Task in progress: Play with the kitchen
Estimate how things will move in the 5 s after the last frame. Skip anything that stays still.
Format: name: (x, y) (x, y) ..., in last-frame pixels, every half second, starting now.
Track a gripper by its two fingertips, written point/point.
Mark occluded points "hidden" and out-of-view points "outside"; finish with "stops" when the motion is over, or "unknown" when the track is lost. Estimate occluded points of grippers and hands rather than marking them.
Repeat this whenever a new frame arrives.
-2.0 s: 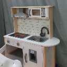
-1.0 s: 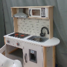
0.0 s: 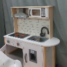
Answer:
white oven door with window: (3, 58) (5, 59) (7, 59) (11, 59) (13, 58) (15, 57) stops
robot gripper: outside outside (6, 49)/(6, 57) (10, 51)/(10, 58) (13, 50)/(13, 57) (14, 49)/(14, 56) (15, 48)/(15, 55) (11, 46)/(12, 53) (9, 45)/(11, 52) (8, 43)/(10, 50) (7, 42)/(10, 48)

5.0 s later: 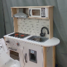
robot gripper: (7, 42)/(10, 48) (5, 41)/(8, 46) (4, 40)/(7, 45) (3, 40)/(7, 44) (3, 40)/(8, 44) (4, 40)/(9, 43) (6, 41)/(10, 43) (8, 42)/(12, 43) (10, 42)/(14, 43) (12, 43)/(16, 44) (15, 44)/(19, 44)

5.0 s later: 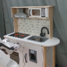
robot gripper: (15, 44)/(19, 44) (16, 43)/(19, 44) (16, 43)/(20, 44) (17, 43)/(19, 44) (17, 44)/(19, 44) (17, 43)/(19, 45) (17, 43)/(19, 45) (17, 43)/(19, 45) (17, 43)/(18, 45) (17, 43)/(18, 46) (17, 43)/(18, 46)

